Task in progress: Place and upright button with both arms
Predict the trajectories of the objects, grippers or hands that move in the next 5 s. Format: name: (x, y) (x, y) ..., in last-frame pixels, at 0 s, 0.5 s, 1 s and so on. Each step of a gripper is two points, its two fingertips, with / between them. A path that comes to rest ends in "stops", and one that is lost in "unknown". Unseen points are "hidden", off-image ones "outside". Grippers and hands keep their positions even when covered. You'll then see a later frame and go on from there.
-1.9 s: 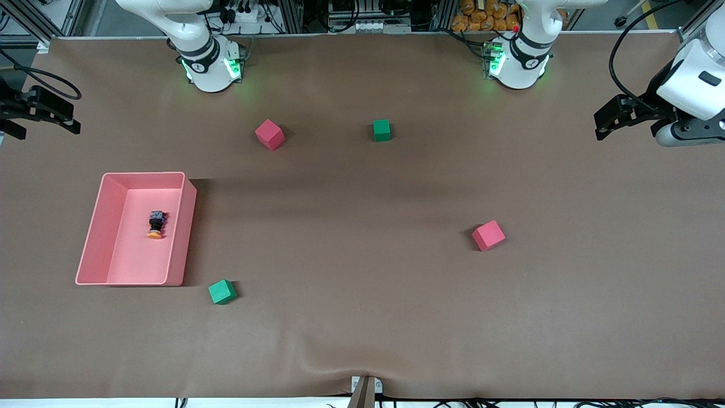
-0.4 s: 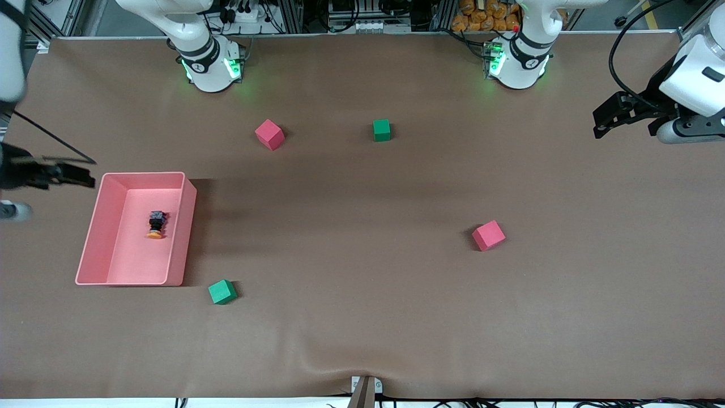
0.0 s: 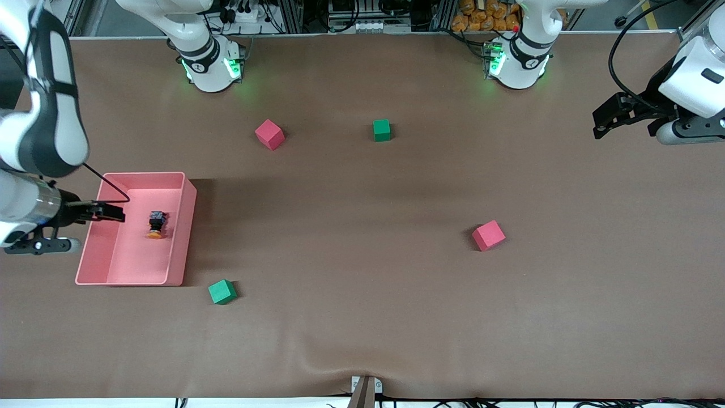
black button with orange cap: (156, 224) (156, 224) (156, 224) (157, 224) (152, 224) (138, 224) (250, 232) (353, 225) (370, 220) stops
robot's right gripper: (85, 219)/(121, 218) (115, 228)/(145, 227) (127, 234)/(155, 232) (140, 235)/(162, 234) (146, 237)/(158, 236) (128, 237)/(140, 237) (233, 245)/(246, 247) (345, 239)/(358, 237) (365, 230)/(377, 227) (360, 235)/(383, 230) (314, 256)/(347, 254)

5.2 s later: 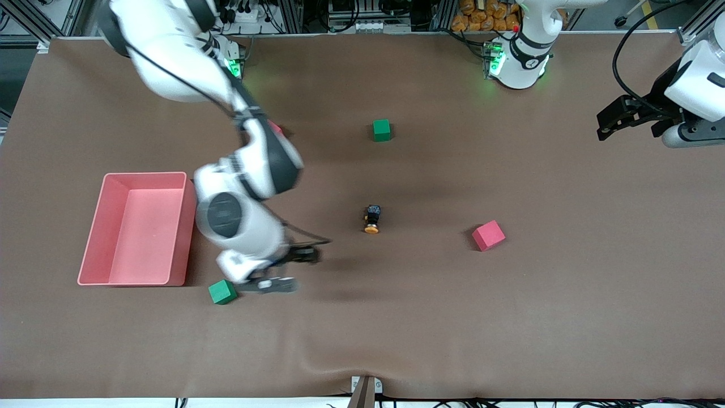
black button with orange cap: (373, 219) (373, 219) (373, 219) (373, 219) (373, 219) hidden hidden hidden hidden hidden (355, 214)
robot's left gripper: (601, 137)/(651, 133) (597, 140)/(647, 136) (535, 164)/(580, 166) (434, 188)/(470, 198) (371, 190)/(402, 197) (359, 200)/(388, 204) (364, 208)/(390, 211) (364, 210)/(389, 214) (365, 213)/(384, 215) (365, 211)/(377, 212) (352, 209)/(365, 210)
robot's right gripper: (277, 260)/(312, 261) (144, 240)/(181, 247) (63, 175)/(107, 184) (45, 128)/(89, 138) (24, 132)/(71, 137) stops

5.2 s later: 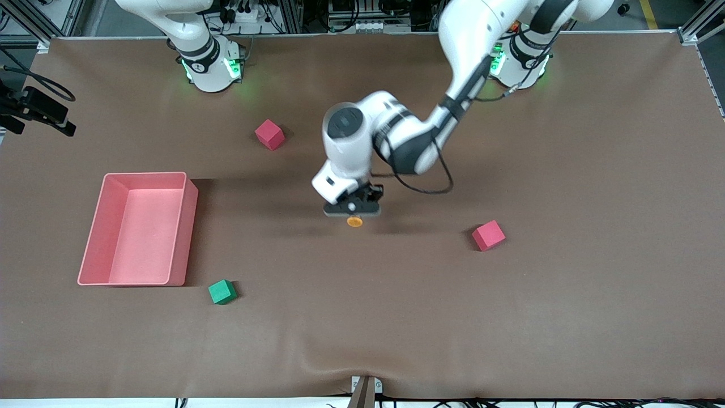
black button with orange cap: (355, 214) (344, 212) (333, 209) stops
robot's left gripper: (349, 206)/(363, 206) (326, 199)/(340, 196) (319, 205)/(333, 202) (321, 213)/(333, 212) (324, 210)/(337, 210) (321, 207)/(342, 206) (305, 173)/(332, 166) (297, 143)/(326, 130) (373, 142)/(412, 126) (502, 164)/(546, 149) (575, 160)/(623, 153)

